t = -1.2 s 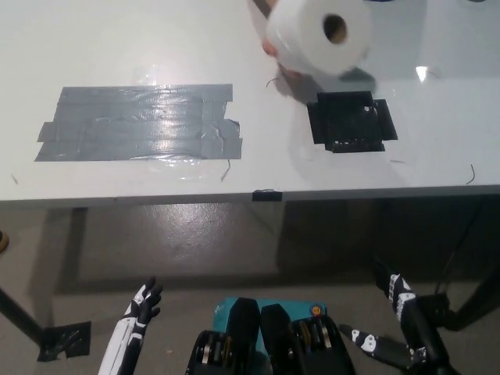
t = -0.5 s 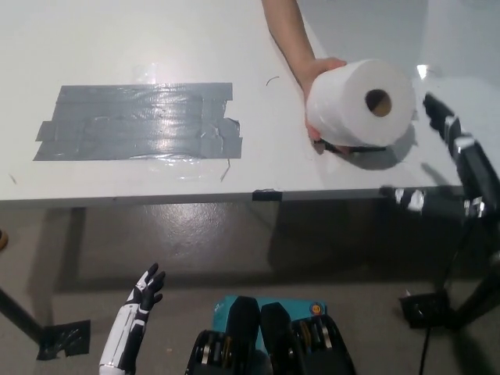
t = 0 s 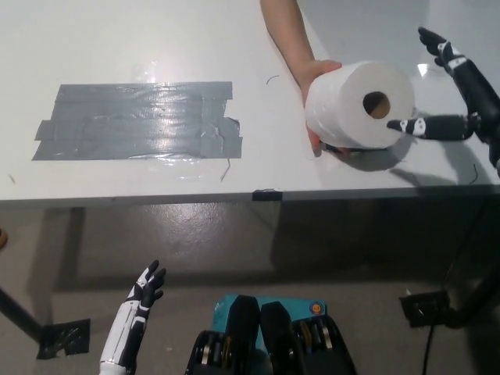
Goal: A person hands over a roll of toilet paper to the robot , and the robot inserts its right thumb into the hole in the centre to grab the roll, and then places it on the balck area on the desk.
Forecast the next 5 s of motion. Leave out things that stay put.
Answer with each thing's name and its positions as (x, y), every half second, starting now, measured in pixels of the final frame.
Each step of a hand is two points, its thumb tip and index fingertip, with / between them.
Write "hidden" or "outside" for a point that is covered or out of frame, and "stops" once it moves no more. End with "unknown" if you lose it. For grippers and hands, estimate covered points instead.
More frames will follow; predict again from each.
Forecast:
white toilet paper roll: (359, 105) (363, 105) (364, 105) (363, 105) (364, 103) (361, 104) (362, 103) (368, 96) (395, 77) (409, 57) (386, 57)
left robot hand: (162, 293)/(157, 262) (163, 291)/(158, 260) (163, 289)/(159, 258) (164, 288)/(160, 257) (166, 288)/(161, 256) (169, 288)/(162, 255) (173, 282)/(164, 248) (176, 275)/(167, 240) (177, 273)/(167, 237) stops
right robot hand: (388, 124)/(420, 30) (394, 102)/(421, 13) (387, 106)/(406, 22) (376, 112)/(387, 33) (374, 105)/(374, 30) (369, 103)/(361, 39) (369, 102)/(366, 53) (380, 97)/(394, 63) (411, 87)/(430, 75) (428, 73)/(444, 71) (406, 66)/(424, 49)
human hand: (341, 65)/(362, 120) (345, 66)/(365, 122) (345, 67)/(365, 122) (344, 68)/(365, 122) (341, 66)/(365, 122) (341, 66)/(363, 123) (343, 63)/(361, 126) (328, 49)/(358, 132) (306, 25)/(332, 78) (294, 8)/(309, 21) outside

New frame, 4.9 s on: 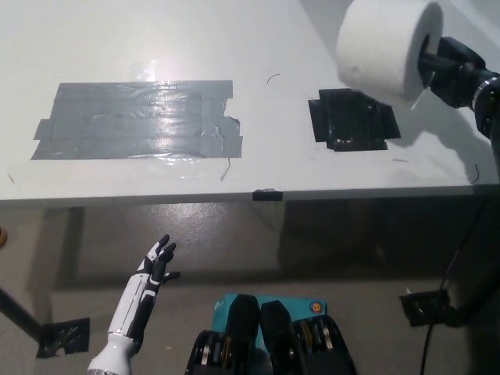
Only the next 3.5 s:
white toilet paper roll: (389, 48) (373, 93) (365, 85) (355, 77) stops
left robot hand: (179, 274)/(167, 236) (180, 273)/(168, 234) (181, 271)/(170, 232) (184, 268)/(173, 227) (185, 262)/(175, 223) (187, 265)/(179, 228) (187, 284)/(185, 252) (189, 295)/(189, 266)
right robot hand: (411, 59)/(428, 48) (387, 95)/(409, 55) (384, 83)/(383, 35) (389, 66)/(383, 1) outside (373, 177)/(377, 72) (340, 320)/(370, 230) (344, 340)/(373, 259)

